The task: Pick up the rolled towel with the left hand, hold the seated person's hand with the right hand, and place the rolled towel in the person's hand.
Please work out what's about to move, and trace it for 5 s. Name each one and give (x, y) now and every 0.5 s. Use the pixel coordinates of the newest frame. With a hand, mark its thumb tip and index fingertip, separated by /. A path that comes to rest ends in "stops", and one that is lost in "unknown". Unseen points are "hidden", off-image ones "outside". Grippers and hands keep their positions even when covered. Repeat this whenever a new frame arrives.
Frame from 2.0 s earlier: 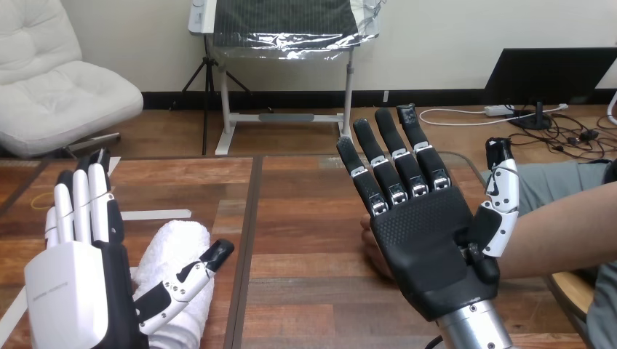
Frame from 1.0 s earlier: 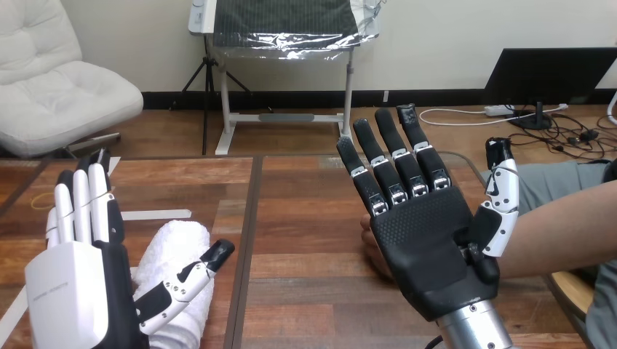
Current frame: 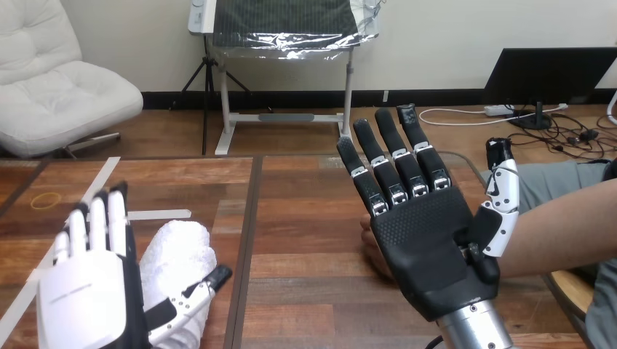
rolled white towel: (174, 288) (174, 288) (174, 288) (176, 278) (174, 267) (173, 263) (172, 258) (171, 258) (175, 258) (177, 261) (177, 263)
left robot hand: (228, 269)/(122, 182) (231, 280)/(134, 210) (231, 282)/(143, 222) (230, 275)/(149, 224) (228, 266)/(148, 216) (225, 262)/(144, 214) (222, 258)/(140, 212) (216, 256)/(141, 217) (205, 257)/(149, 226) (197, 263)/(158, 233) (197, 267)/(161, 234)

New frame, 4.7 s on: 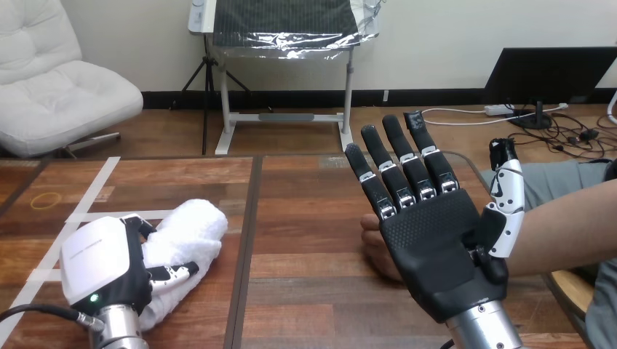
rolled white towel: (177, 262) (177, 263) (177, 264) (182, 265) (189, 266) (202, 265) (216, 259) (223, 230) (219, 199) (219, 197) (219, 209)
left robot hand: (197, 266)/(160, 234) (198, 267)/(161, 234) (199, 268)/(162, 234) (203, 270)/(166, 234) (210, 272)/(174, 233) (224, 271)/(185, 234) (233, 263)/(192, 237) (231, 237)/(192, 210) (227, 211)/(186, 181) (226, 210)/(186, 179) (227, 221)/(187, 190)
right robot hand: (500, 139)/(412, 112) (502, 139)/(413, 112) (504, 139)/(414, 112) (504, 139)/(415, 112) (504, 139)/(415, 112) (504, 139)/(415, 112) (505, 140)/(415, 113) (505, 141)/(416, 114) (509, 139)/(422, 111) (499, 137)/(437, 111) (467, 159)/(455, 124)

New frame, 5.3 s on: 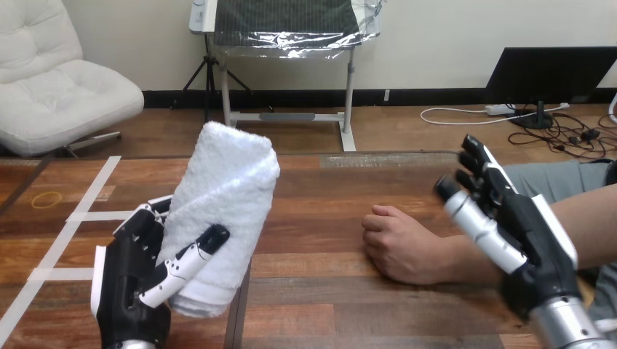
rolled white towel: (219, 219) (224, 225) (240, 217) (256, 196) (273, 179) (286, 173) (292, 176) (291, 183) stops
left robot hand: (227, 229)/(187, 201) (231, 234)/(193, 205) (249, 228)/(211, 197) (266, 206)/(229, 175) (282, 190)/(246, 157) (296, 184)/(261, 149) (303, 185)/(269, 151) (302, 191)/(268, 158) stops
right robot hand: (440, 181)/(467, 137) (435, 256)/(462, 168) (467, 273)/(468, 179) (472, 278)/(458, 186) (483, 287)/(454, 199) (491, 291)/(457, 206) (493, 302)/(458, 220) (497, 309)/(464, 230) (499, 308)/(470, 233) (499, 303)/(475, 233) (499, 298)/(477, 231)

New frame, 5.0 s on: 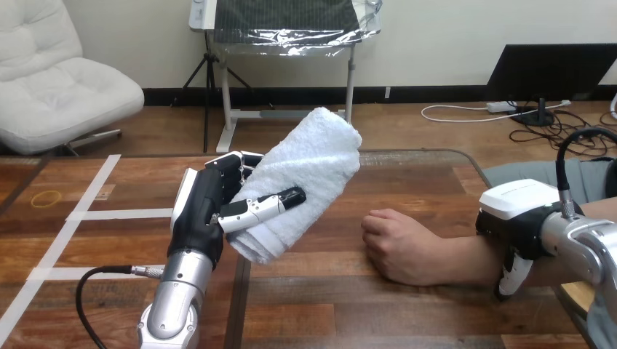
rolled white towel: (293, 185) (293, 185) (293, 185) (291, 187) (290, 190) (290, 193) (298, 192) (309, 188) (321, 183) (326, 183) (330, 182)
left robot hand: (305, 194)/(270, 160) (305, 194)/(270, 160) (306, 194)/(270, 160) (304, 196)/(269, 162) (303, 199)/(269, 165) (303, 201)/(270, 168) (310, 200)/(280, 165) (322, 196)/(292, 160) (335, 192)/(305, 155) (339, 191)/(309, 156) (343, 189)/(312, 155)
right robot hand: (499, 298)/(477, 231) (495, 298)/(473, 229) (497, 300)/(480, 228) (499, 291)/(487, 218) (499, 280)/(492, 206) (494, 264)/(488, 190) (491, 258)/(485, 183) (490, 254)/(484, 178) (489, 250)/(484, 174) (491, 246)/(486, 171) (494, 244)/(489, 169)
human hand: (369, 212)/(365, 228) (367, 212)/(362, 228) (367, 215)/(363, 234) (367, 202)/(353, 223) (365, 185)/(343, 209) (360, 164)/(340, 173) (360, 162)/(336, 159) (359, 157)/(335, 147) (358, 151)/(333, 134) (360, 149)/(335, 133) (363, 147)/(338, 131)

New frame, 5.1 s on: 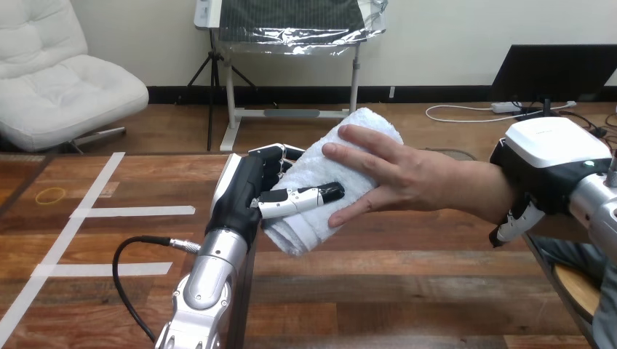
rolled white towel: (331, 181) (332, 180) (333, 179) (341, 179) (349, 176) (348, 168) stops
left robot hand: (344, 189)/(312, 155) (345, 188)/(314, 155) (346, 187)/(315, 154) (353, 190)/(323, 151) (353, 191)/(326, 143) (343, 189)/(324, 138) (314, 189)/(302, 139) (272, 196)/(262, 145) (234, 204)/(218, 151) (219, 208)/(194, 153) (221, 216)/(189, 158)
right robot hand: (495, 244)/(490, 169) (496, 242)/(488, 166) (497, 241)/(487, 163) (475, 238)/(453, 149) (468, 233)/(436, 125) (481, 231)/(448, 117) (495, 234)/(465, 119) (498, 230)/(477, 112) (486, 214)/(480, 89) (449, 179)/(449, 73) (424, 133)/(408, 81)
human hand: (363, 147)/(338, 130) (364, 146)/(339, 129) (365, 145)/(340, 128) (375, 146)/(351, 131) (383, 144)/(360, 128) (383, 137)/(359, 121) (379, 132)/(355, 115) (379, 131)/(356, 113) (381, 132)/(357, 114) stops

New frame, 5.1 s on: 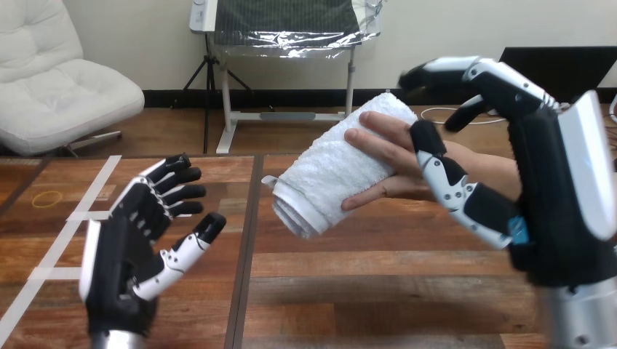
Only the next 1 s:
left robot hand: (222, 218)/(188, 159) (218, 207)/(193, 147) (214, 197)/(198, 136)
right robot hand: (418, 123)/(400, 83) (432, 114)/(402, 95) (445, 105)/(405, 108)

